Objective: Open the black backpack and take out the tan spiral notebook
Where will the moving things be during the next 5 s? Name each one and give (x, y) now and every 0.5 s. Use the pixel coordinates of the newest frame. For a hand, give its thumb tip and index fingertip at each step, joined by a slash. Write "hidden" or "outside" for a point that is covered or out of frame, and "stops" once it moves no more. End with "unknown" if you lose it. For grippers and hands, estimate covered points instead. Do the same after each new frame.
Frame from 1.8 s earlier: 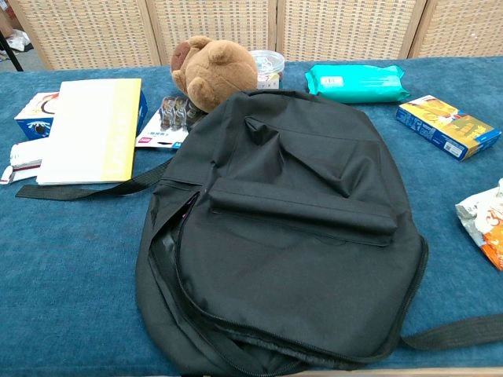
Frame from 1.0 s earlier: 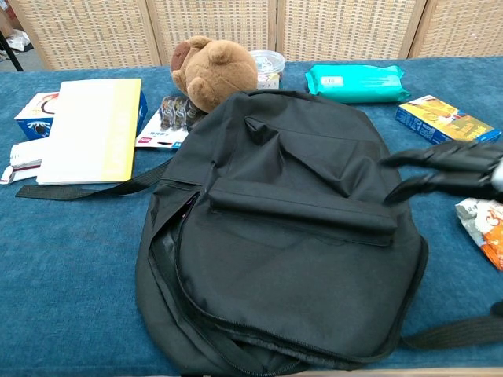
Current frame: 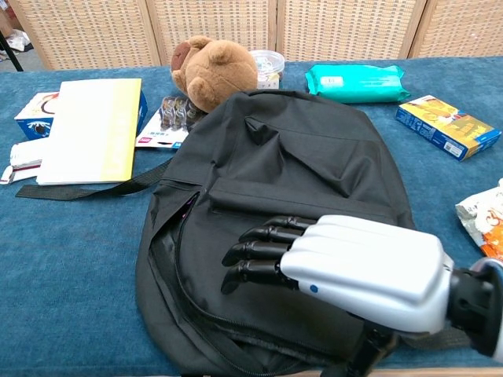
black backpack: (280, 234) (278, 233) (277, 232) (276, 232) (275, 231) (274, 231) (274, 231) (275, 229) (276, 227) (277, 225) (278, 221)
left hand: outside outside outside outside outside outside outside outside (38, 212)/(86, 134) (133, 280)/(197, 213) (203, 300)/(264, 240)
right hand: (300, 375)/(225, 292) (283, 330)/(251, 306) (279, 307)/(255, 291) (293, 309)/(264, 290) (294, 295)/(271, 278) (282, 250)/(270, 239) (278, 194)/(270, 184) (294, 132)/(287, 118) (301, 112)/(297, 98) (301, 106)/(298, 91) (302, 97)/(301, 82)

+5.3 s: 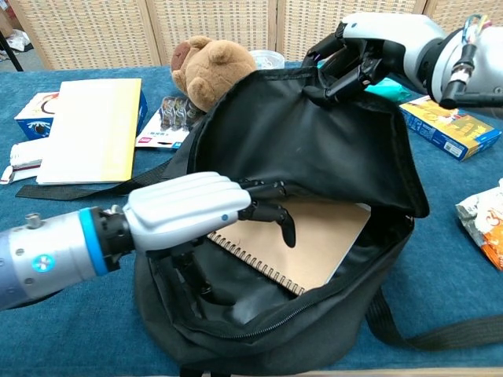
black backpack: (279, 218) (280, 214) (283, 209) (289, 202) (291, 199) (293, 197) (295, 193) (297, 191) (295, 189) stops
tan spiral notebook: (277, 223) (277, 223) (279, 221) (286, 214) (288, 212) (289, 210) (291, 203) (292, 196) (287, 181) (280, 179) (274, 179)
left hand: (234, 302)/(292, 246) (268, 293)/(318, 240) (282, 291)/(327, 243) (297, 281)/(335, 242) (300, 278)/(338, 242) (303, 273)/(341, 239) (309, 260)/(346, 229) (316, 244)/(351, 216) (314, 199)/(350, 193) (307, 189)/(338, 177) (298, 177)/(325, 160)
right hand: (303, 90)/(303, 75) (309, 81)/(310, 65) (314, 74)/(316, 58) (320, 69)/(322, 53) (326, 66)/(327, 50) (328, 64)/(328, 48) (329, 62)/(330, 46) (330, 61)/(331, 45) (333, 59)/(334, 43) (335, 56)/(336, 40) (340, 56)/(342, 40)

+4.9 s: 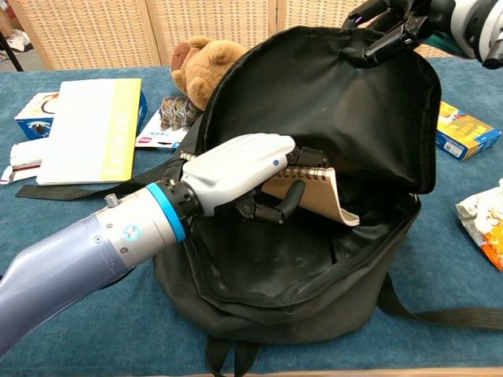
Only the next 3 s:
black backpack: (294, 186) (291, 195) (291, 198) (288, 204) (286, 212) stops
tan spiral notebook: (273, 180) (276, 176) (279, 161) (270, 124) (110, 72) (12, 118) (12, 149)
left hand: (301, 182)/(328, 167) (284, 154)/(313, 131) (272, 108)/(295, 78) (236, 25)/(248, 4) (16, 0)/(35, 0) outside outside
right hand: (341, 53)/(343, 37) (336, 70)/(337, 54) (341, 77)/(342, 62) (338, 92)/(339, 77) (332, 103)/(332, 88) (324, 133)/(321, 119) (358, 162)/(320, 134)

